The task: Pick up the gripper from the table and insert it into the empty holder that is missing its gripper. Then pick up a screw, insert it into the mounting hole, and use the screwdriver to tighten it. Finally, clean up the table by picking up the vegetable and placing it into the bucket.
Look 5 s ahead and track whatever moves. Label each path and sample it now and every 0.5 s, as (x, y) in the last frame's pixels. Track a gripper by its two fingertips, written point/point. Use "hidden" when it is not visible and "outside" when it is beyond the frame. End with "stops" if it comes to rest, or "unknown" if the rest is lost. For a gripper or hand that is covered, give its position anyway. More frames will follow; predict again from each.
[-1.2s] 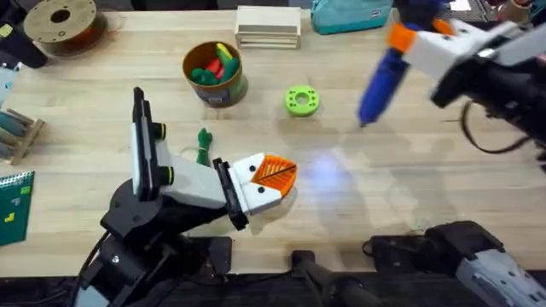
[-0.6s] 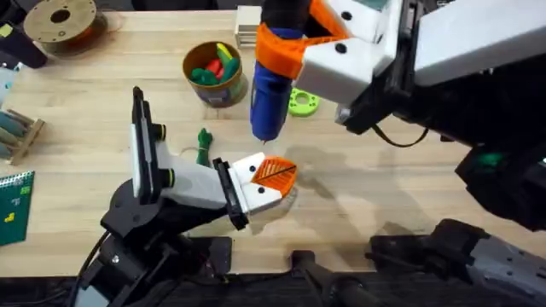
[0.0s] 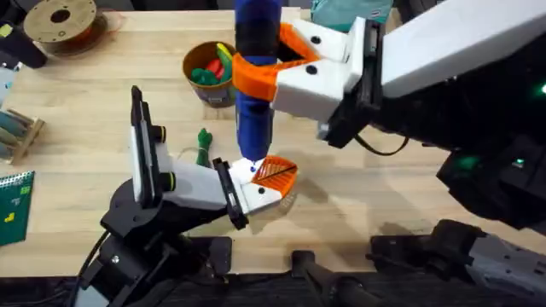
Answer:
blue electric screwdriver: (256, 74) (256, 74) (252, 76) (250, 78) (250, 78) (248, 78) (247, 78) (256, 47) (304, 38) hidden hidden
right gripper: (234, 66)/(268, 31) (233, 66)/(268, 31) (230, 67)/(262, 34) (228, 69)/(259, 37) (228, 69)/(259, 38) (226, 69)/(257, 39) (225, 68)/(256, 39) (234, 28)/(269, 12) (285, 23)/(314, 6) (359, 57)/(369, 39) (374, 103)/(378, 76)

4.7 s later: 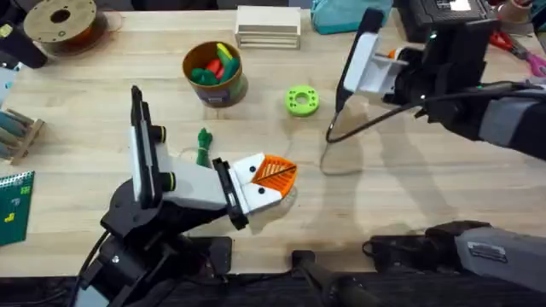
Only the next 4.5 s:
green toy vegetable: (204, 149) (204, 149) (204, 149) (204, 149) (204, 149) (204, 150) (204, 150) (204, 151) (189, 95) (208, 59)
left gripper: (295, 165)/(297, 168) (295, 165)/(297, 168) (288, 157)/(288, 161) (280, 149)/(279, 155) (273, 142)/(270, 148) (252, 147)/(245, 151) (230, 152)/(220, 154) (209, 157)/(195, 157) (195, 97)/(182, 97) (212, 58)/(200, 61)
right gripper: (384, 71)/(386, 55) (369, 119)/(374, 86) (366, 123)/(368, 99) (363, 126)/(363, 112) (360, 130)/(357, 125) stops

